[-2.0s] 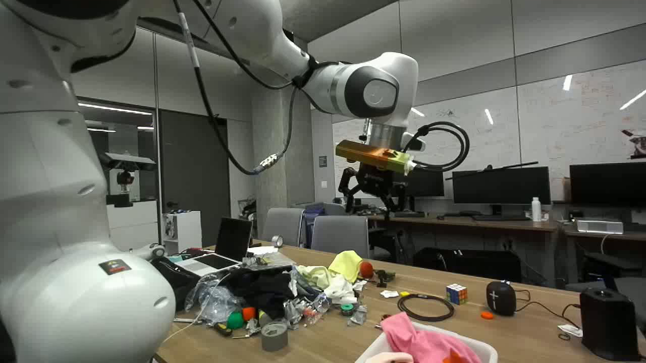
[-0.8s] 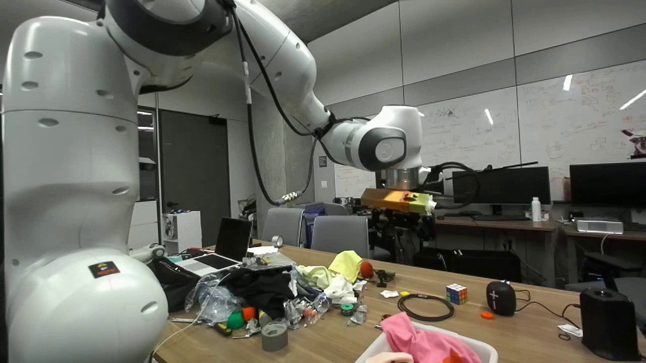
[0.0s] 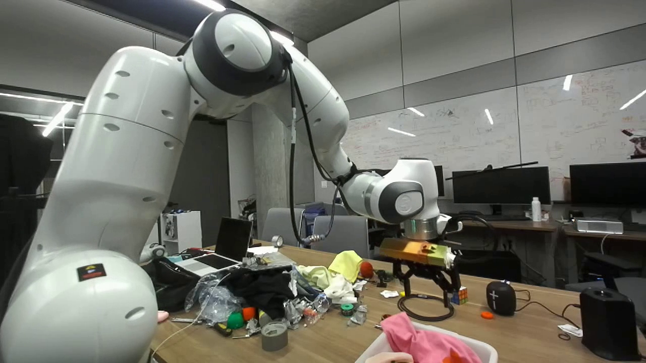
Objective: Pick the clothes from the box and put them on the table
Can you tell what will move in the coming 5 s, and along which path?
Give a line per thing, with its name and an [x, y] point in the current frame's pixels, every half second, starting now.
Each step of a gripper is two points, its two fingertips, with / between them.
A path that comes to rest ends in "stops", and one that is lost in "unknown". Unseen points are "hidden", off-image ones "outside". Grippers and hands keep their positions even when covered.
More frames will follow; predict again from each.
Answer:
peach shirt: [390, 359] [390, 359] [390, 359] [390, 359] [390, 359] [390, 359] [390, 359] hidden hidden [406, 361] [425, 351]
gripper: [446, 304]/[409, 295] [453, 332]/[415, 320] [453, 358]/[414, 345] outside/[409, 359] outside outside outside/[385, 362] outside outside outside [432, 344]/[429, 342]

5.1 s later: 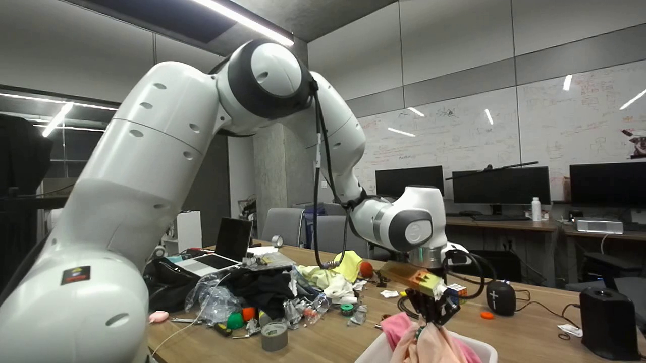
peach shirt: [428, 350] [456, 318] [451, 270] [406, 241] [348, 229] [314, 228] [309, 228] [307, 265] [306, 309] [305, 349] [305, 349]
gripper: [435, 337]/[432, 335] [454, 277]/[451, 276] [452, 225]/[449, 225] [401, 200]/[398, 200] [348, 194]/[345, 193] [319, 190]/[317, 189] [313, 190]/[310, 188] [321, 196]/[302, 187] [352, 202]/[324, 193] [399, 222]/[369, 218] [427, 255]/[397, 253]

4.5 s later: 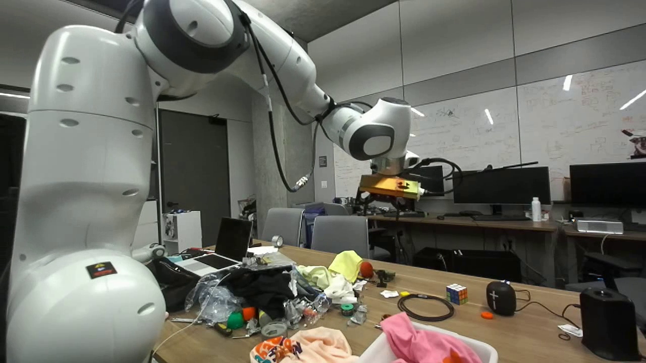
gripper: [396, 220]/[367, 216] [426, 253]/[395, 251] [447, 279]/[415, 279] [459, 300]/[426, 298] [457, 317]/[424, 314] [452, 326]/[419, 323] [446, 333]/[412, 332] [445, 347]/[410, 345] [442, 347]/[407, 344] [442, 354]/[408, 350] [456, 358]/[422, 355]

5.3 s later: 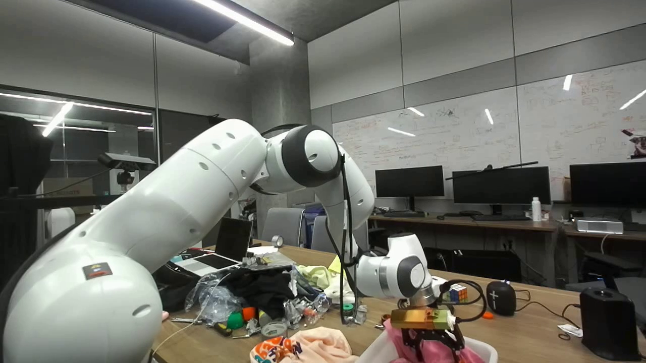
pink shirt with orange print: [429, 347] [428, 348] [429, 347] [445, 338] [463, 312] [468, 255] [428, 225] [379, 208] [343, 251] [335, 328] [334, 340]
gripper: [456, 361]/[422, 359] outside [441, 362]/[438, 362] [454, 328]/[451, 328] [463, 276]/[459, 276] [460, 215]/[457, 215] [421, 188]/[419, 189] [373, 173]/[371, 173] [340, 167]/[335, 167] [344, 168]/[323, 169] [370, 192]/[340, 194]

